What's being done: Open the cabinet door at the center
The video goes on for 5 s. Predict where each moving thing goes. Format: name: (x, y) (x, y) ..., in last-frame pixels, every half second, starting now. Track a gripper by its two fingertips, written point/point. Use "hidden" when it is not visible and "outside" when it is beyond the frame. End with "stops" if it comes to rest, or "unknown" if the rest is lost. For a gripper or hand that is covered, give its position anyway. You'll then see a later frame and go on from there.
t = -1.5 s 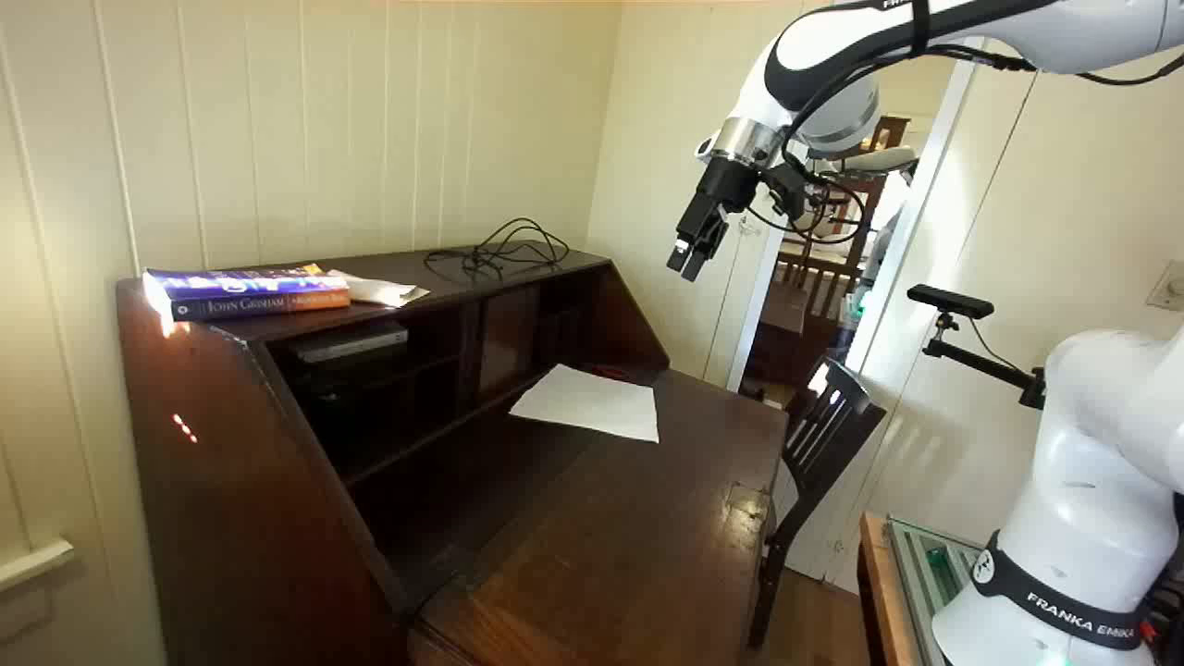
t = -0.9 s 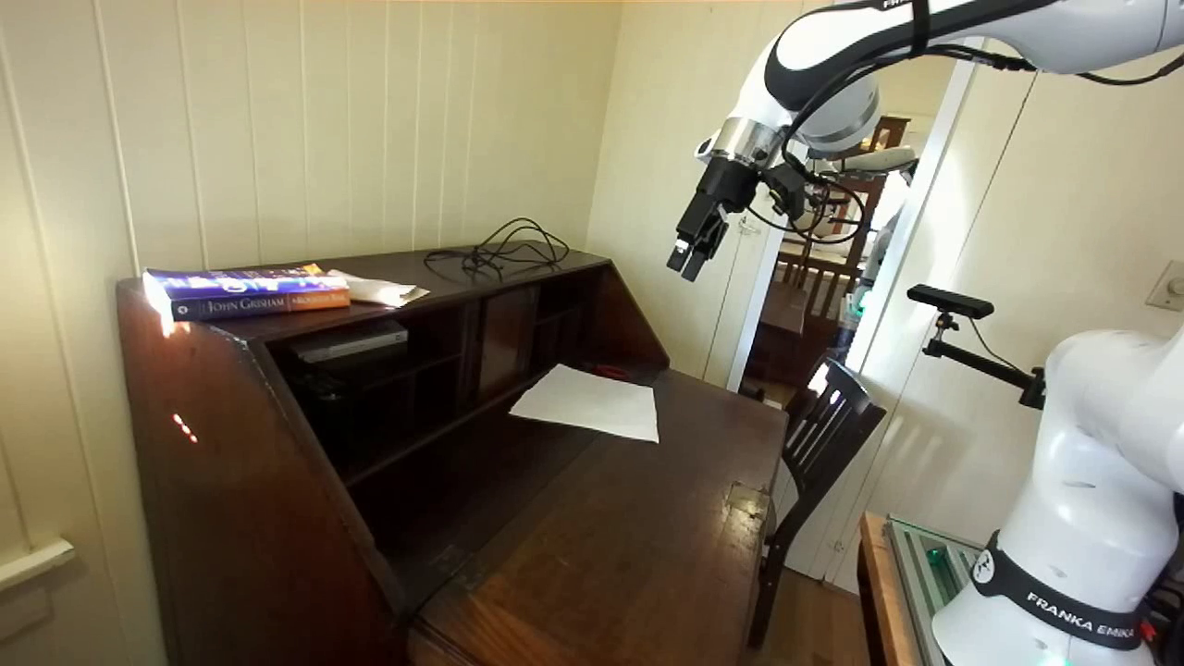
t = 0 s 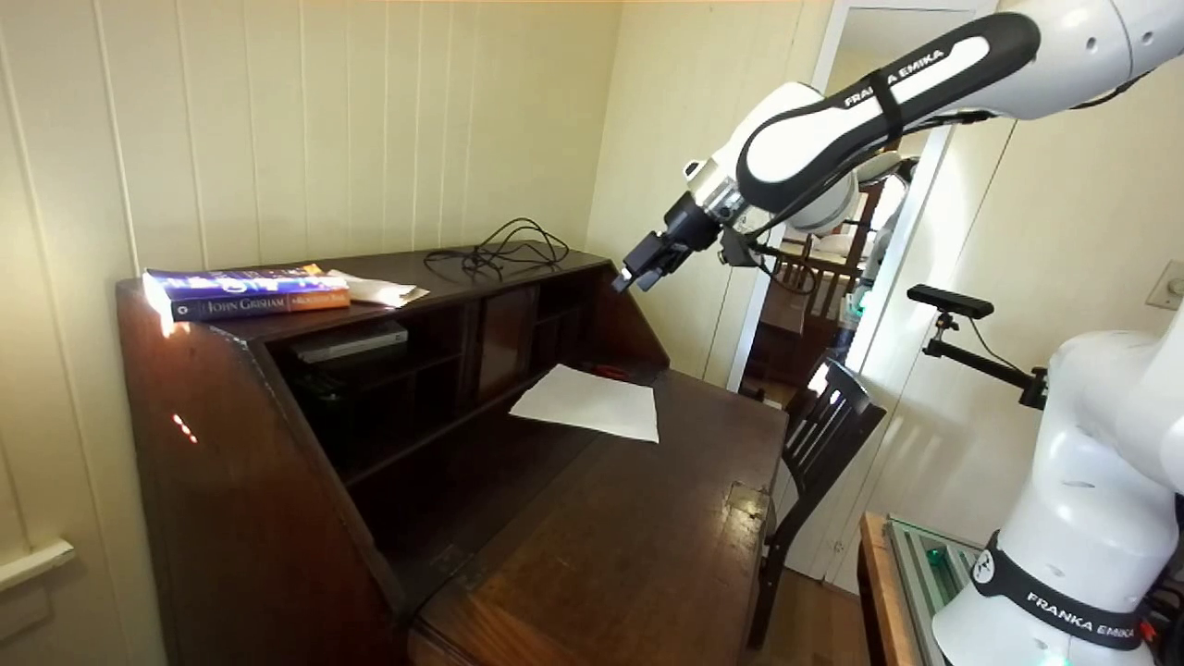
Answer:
gripper: (641, 287)/(618, 290) (627, 349)/(600, 360) (626, 343)/(597, 352) (597, 345)/(564, 355) (568, 340)/(533, 350) (565, 340)/(529, 351) (552, 339)/(514, 347) (541, 326)/(501, 331) stops

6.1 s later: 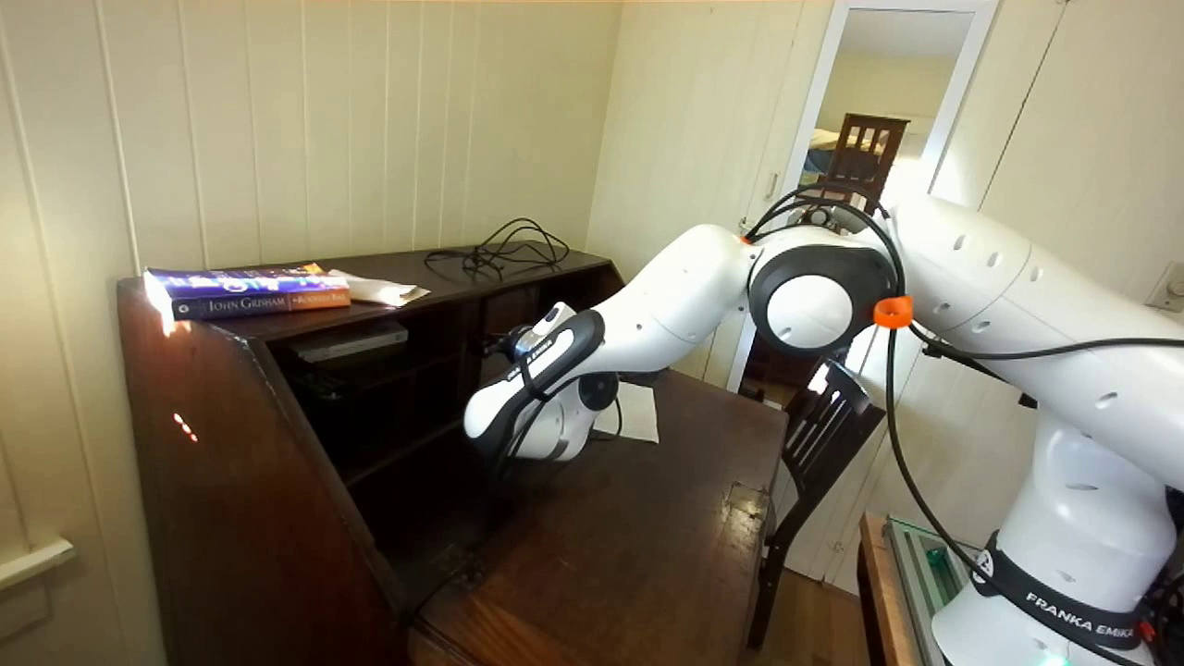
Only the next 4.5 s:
small dark wooden cabinet door: (507, 340) (507, 340) (510, 343) (522, 347) (537, 349) (555, 342) stops
gripper: (515, 327)/(474, 335) (511, 326)/(470, 333) (514, 326)/(473, 331) (522, 329)/(480, 334) (573, 345)/(532, 345) (640, 362)/(601, 357) (576, 364)/(536, 360) (559, 361)/(524, 360) (584, 363)/(552, 367) (588, 381)/(558, 391)

